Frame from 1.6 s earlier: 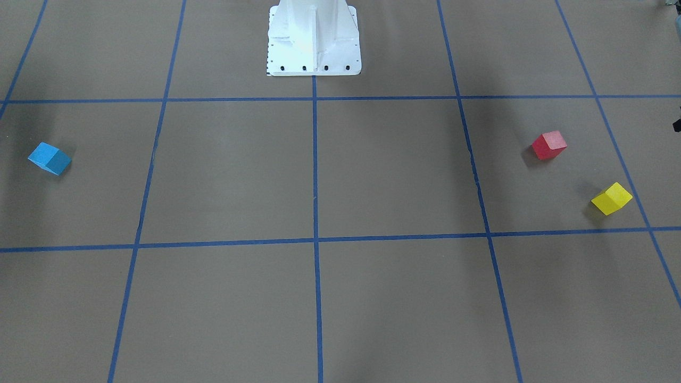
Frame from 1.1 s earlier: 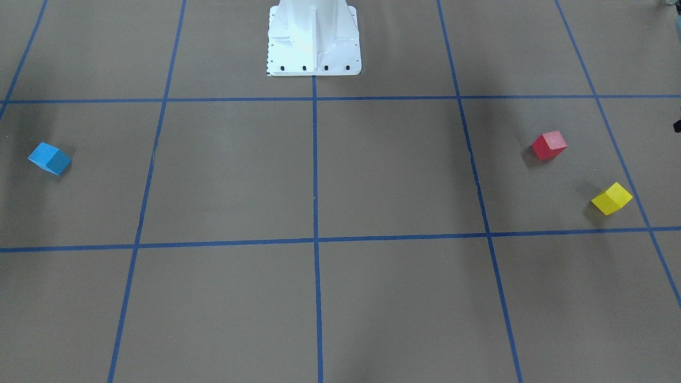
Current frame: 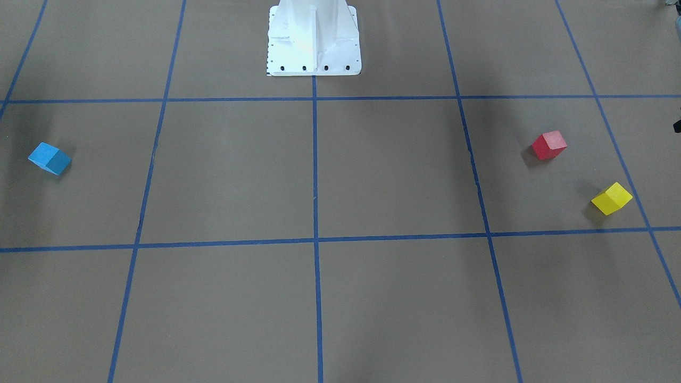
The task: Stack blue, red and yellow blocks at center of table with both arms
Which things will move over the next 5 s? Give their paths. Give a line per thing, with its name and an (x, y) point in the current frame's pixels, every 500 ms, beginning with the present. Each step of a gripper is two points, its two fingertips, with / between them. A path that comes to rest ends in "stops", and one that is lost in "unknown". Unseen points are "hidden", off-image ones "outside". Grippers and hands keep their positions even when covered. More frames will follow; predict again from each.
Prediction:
blue block: (50, 159) (50, 159) (50, 159) (50, 159) (50, 159) (50, 159) (51, 158) (53, 158) (93, 163) (188, 178) (238, 184)
robot's right gripper: outside outside outside (30, 160)/outside (52, 158)/(19, 153) (62, 159)/(29, 153) (68, 162)/(35, 156) (65, 166)/(44, 162) (93, 168)/(74, 165) (205, 181)/(183, 178) (288, 192)/(267, 191)

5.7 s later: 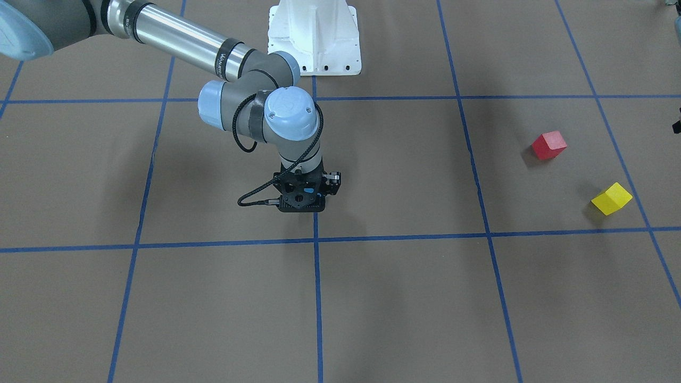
robot's left gripper: outside/(678, 129) outside/(678, 129) outside/(679, 129) outside/(679, 129) outside/(678, 130) outside/(678, 129) outside/(661, 137) (648, 150)/(611, 149) (593, 154)/(559, 157) (571, 143)/(541, 149) (563, 136)/(533, 141)
robot's right gripper: (322, 199)/(300, 200) (323, 198)/(302, 199) (323, 199)/(301, 199) (327, 199)/(305, 199) (327, 199)/(305, 199) (331, 197)/(294, 198) (298, 196)/(260, 198) (261, 188)/(221, 189) (181, 182)/(139, 184) (154, 178)/(112, 181) (150, 179)/(107, 181)

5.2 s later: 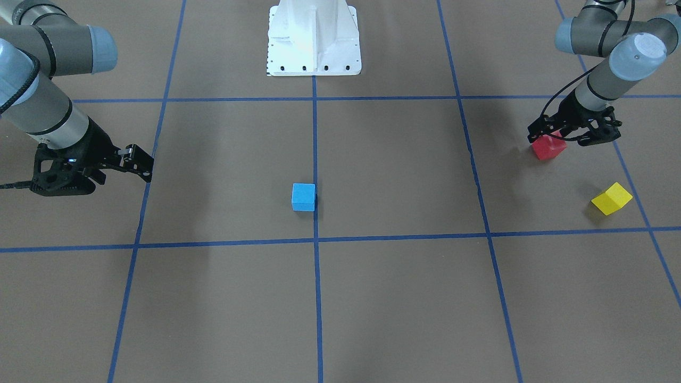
red block: (549, 146) (549, 146) (546, 147) (517, 153) (444, 161) (391, 171) (338, 180) (296, 188) (299, 190) stops
robot's left gripper: (561, 136)/(531, 141) (559, 140)/(532, 144) (556, 142)/(533, 146) (529, 152)/(511, 154) (434, 154)/(412, 154) (321, 171)/(297, 170) (308, 184)/(285, 183) (308, 187)/(286, 185) (311, 189)/(289, 188) stops
robot's right gripper: (149, 179)/(106, 181) (147, 179)/(105, 181) (147, 179)/(105, 181) (138, 180)/(96, 181) (98, 182)/(54, 183) (67, 182)/(20, 183) stops

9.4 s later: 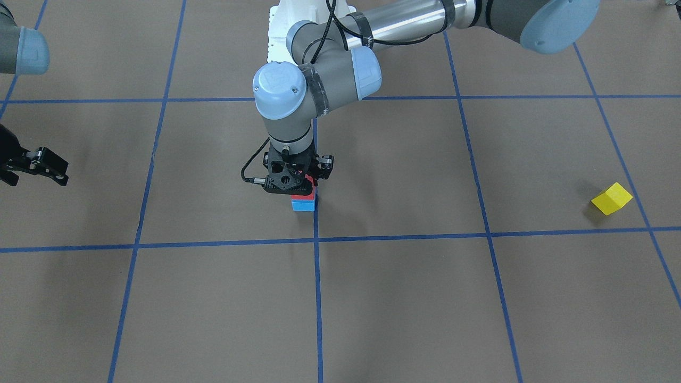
robot's left gripper: (315, 185)/(293, 183) (316, 185)/(294, 183) (316, 185)/(294, 184) (314, 186)/(293, 184) (314, 186)/(293, 184) (321, 184)/(283, 181) (334, 170)/(292, 166) (475, 161)/(433, 152) (606, 167)/(562, 162) (630, 180)/(596, 192) (629, 183)/(605, 201)

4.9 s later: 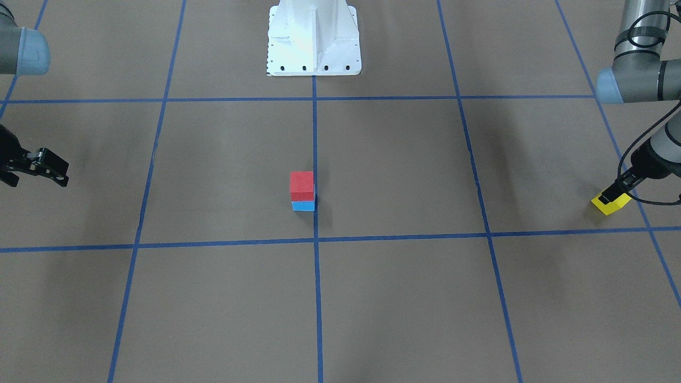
yellow block: (612, 198) (612, 198) (612, 198) (584, 196) (533, 192) (481, 189) (413, 186) (344, 183) (303, 180) (301, 178) (300, 175)
robot's left gripper: (629, 183)/(604, 201) (630, 184)/(606, 202) (629, 186)/(606, 205) (627, 189)/(606, 205) (596, 200)/(581, 211) (488, 178)/(466, 186) (360, 169)/(333, 171) (321, 176)/(296, 176) (315, 178)/(290, 178) stops

